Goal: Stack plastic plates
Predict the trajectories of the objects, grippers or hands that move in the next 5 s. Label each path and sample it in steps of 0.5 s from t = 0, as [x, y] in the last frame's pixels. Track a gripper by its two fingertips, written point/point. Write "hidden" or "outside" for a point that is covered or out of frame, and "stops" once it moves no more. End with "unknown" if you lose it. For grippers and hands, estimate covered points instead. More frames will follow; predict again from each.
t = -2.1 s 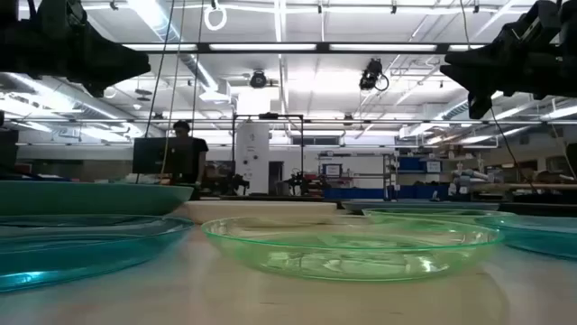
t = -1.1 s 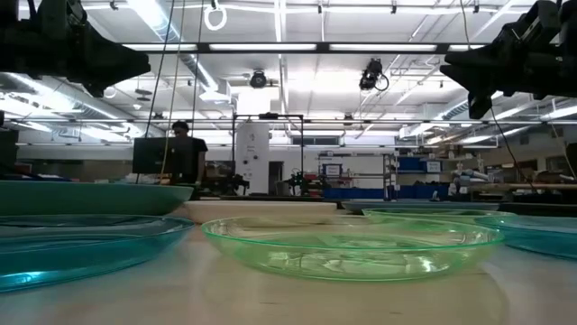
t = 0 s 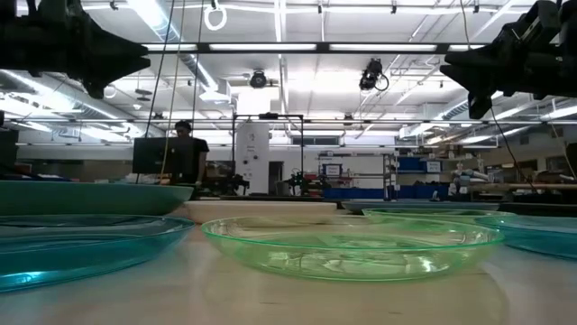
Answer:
opaque green plate: [88, 199] [88, 199] [88, 199] [88, 199] [88, 199] [88, 199] [94, 195] [124, 177] [153, 159] [216, 159] [301, 171]
robot's left gripper: [150, 62]/[149, 51] [151, 43]/[146, 26] [166, 68]/[162, 50] [147, 74]/[142, 52] [117, 107]/[113, 90] [108, 173]/[109, 170] [104, 197]/[107, 202] [99, 204]/[100, 205] [145, 152]/[145, 153] [240, 150]/[240, 150] [303, 151]/[303, 151]
robot's right gripper: [445, 60]/[440, 69] [447, 37]/[443, 48] [437, 62]/[434, 73] [419, 93]/[417, 103] [407, 92]/[406, 98] [390, 97]/[389, 100] [381, 111]/[380, 113] [383, 118]/[381, 119] [383, 118]/[382, 119] [406, 118]/[404, 120] [416, 107]/[416, 110]

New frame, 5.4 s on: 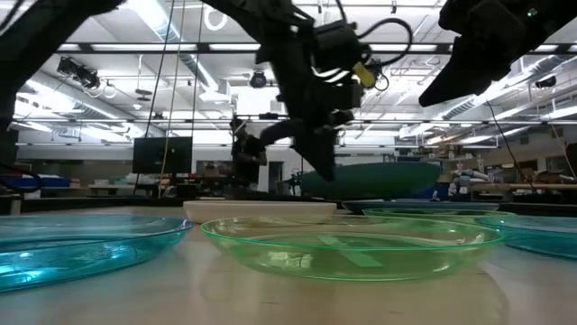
opaque green plate: [370, 181] [387, 186] [404, 192] [418, 196] stops
small dark plate: [271, 201] [271, 201] [271, 201] [271, 201] [271, 201] [271, 201] [280, 198] [322, 179] [364, 160] [414, 172] [417, 190]
robot's left gripper: [336, 180]/[335, 181] [381, 165]/[380, 166] [381, 188]/[378, 192] [346, 168]/[341, 171] [316, 178]/[317, 181] [308, 200]/[311, 203] [295, 206]/[295, 207] [317, 176]/[318, 177] [365, 160]/[365, 160] [389, 177]/[389, 178] [389, 172]/[385, 179]
robot's right gripper: [421, 101]/[421, 105] [416, 98]/[417, 101] [415, 95]/[416, 99] [418, 99]/[418, 102] [414, 106]/[415, 107] [411, 105]/[412, 106] [411, 105]/[412, 106] [409, 104]/[410, 106] [413, 109]/[413, 112] [436, 89]/[434, 95] [434, 85]/[433, 91]

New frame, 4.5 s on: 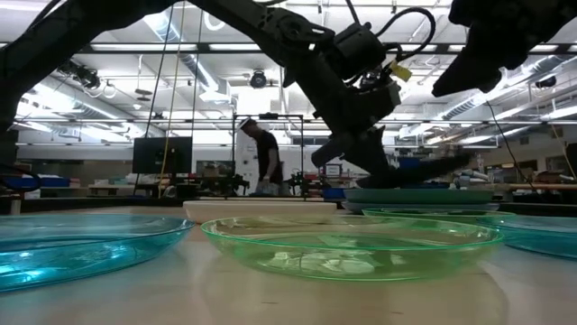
small dark plate: [414, 172] [417, 190] hidden hidden hidden hidden hidden hidden hidden hidden hidden
robot's left gripper: [389, 177]/[389, 178] [389, 172]/[385, 179] [344, 179]/[341, 185] [279, 186]/[275, 191] [232, 175]/[221, 181] [195, 157]/[175, 162] [172, 150]/[148, 156] [186, 126]/[161, 134] [193, 126]/[166, 135] [197, 150]/[173, 157] [213, 193]/[190, 200]
robot's right gripper: [436, 89]/[434, 95] [434, 85]/[433, 91] [437, 88]/[435, 93] [421, 81]/[419, 86] [402, 90]/[400, 93] [387, 94]/[384, 96] [383, 101]/[380, 103] [378, 91]/[374, 92] [379, 92]/[375, 94] [381, 96]/[378, 99] [394, 88]/[389, 94]

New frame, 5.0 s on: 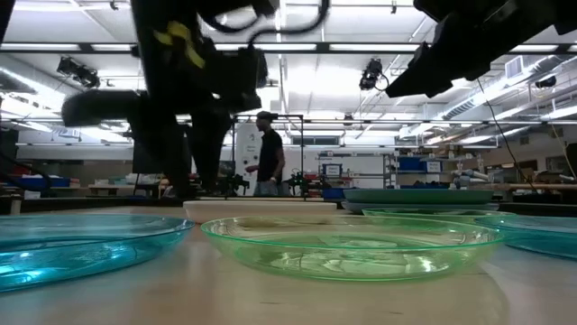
cream plate: [260, 212] [260, 212] [261, 212] [273, 198] [299, 162] [319, 149] [335, 149] [353, 150] [375, 148] [398, 147] [417, 148]
robot's left gripper: [213, 193]/[190, 200] [219, 208]/[197, 211] [214, 211]/[204, 212] [211, 203]/[211, 203] [251, 154]/[251, 154] [290, 132]/[290, 132] [296, 132]/[296, 132] [326, 152]/[326, 152] [353, 151]/[353, 151] [367, 152]/[367, 152] [397, 159]/[397, 159]
robot's right gripper: [394, 88]/[389, 94] [409, 78]/[403, 86] [412, 78]/[405, 86] [409, 80]/[403, 86] [408, 81]/[402, 87] [407, 81]/[402, 89] [396, 80]/[393, 83] [428, 99]/[427, 100] [453, 90]/[453, 94] [454, 89]/[453, 93] [450, 51]/[449, 59]

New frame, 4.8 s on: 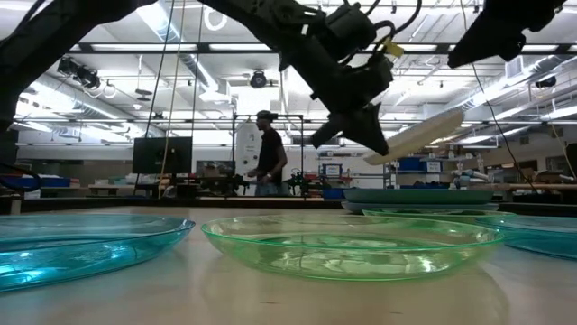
cream plate: [414, 138] [421, 162] hidden hidden hidden hidden hidden hidden hidden hidden hidden
robot's left gripper: [389, 153]/[389, 153] [401, 177]/[401, 177] [399, 180]/[399, 181] [388, 173]/[387, 180] [351, 165]/[349, 171] [279, 161]/[274, 164] [255, 159]/[248, 159] [260, 159]/[253, 160] [247, 158]/[236, 159] [253, 158]/[241, 159] [257, 158]/[245, 159]
robot's right gripper: [451, 60]/[450, 67] [448, 50]/[447, 57] [447, 49]/[446, 56] [449, 49]/[447, 57] [454, 57]/[451, 63] [445, 68]/[443, 70] [425, 96]/[426, 96] [412, 139]/[416, 138] [428, 169]/[434, 169] [437, 200]/[442, 199] [429, 184]/[434, 184]

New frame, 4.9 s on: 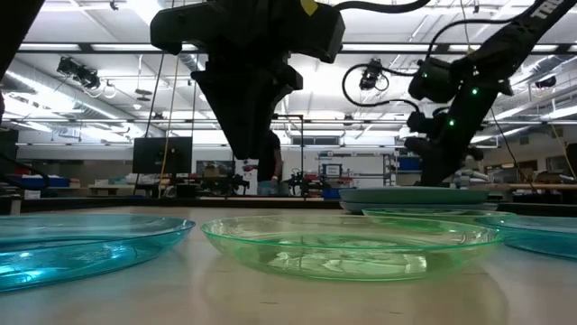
robot's left gripper: [257, 158]/[245, 159] [260, 157]/[248, 158] [260, 156]/[247, 157] [260, 156]/[246, 157] [293, 156]/[283, 158] [308, 166]/[301, 171] [301, 155]/[297, 157] [314, 173]/[309, 177] [315, 144]/[312, 146] [319, 141]/[317, 142] [320, 140]/[317, 142]
robot's right gripper: [423, 188]/[428, 188] [416, 174]/[420, 175] [415, 200]/[418, 199] [410, 164]/[413, 165] [435, 182]/[439, 181] [433, 182]/[438, 183] [422, 169]/[426, 169] [414, 172]/[418, 175] [403, 167]/[408, 167] [400, 189]/[404, 184] [402, 195]/[406, 187]

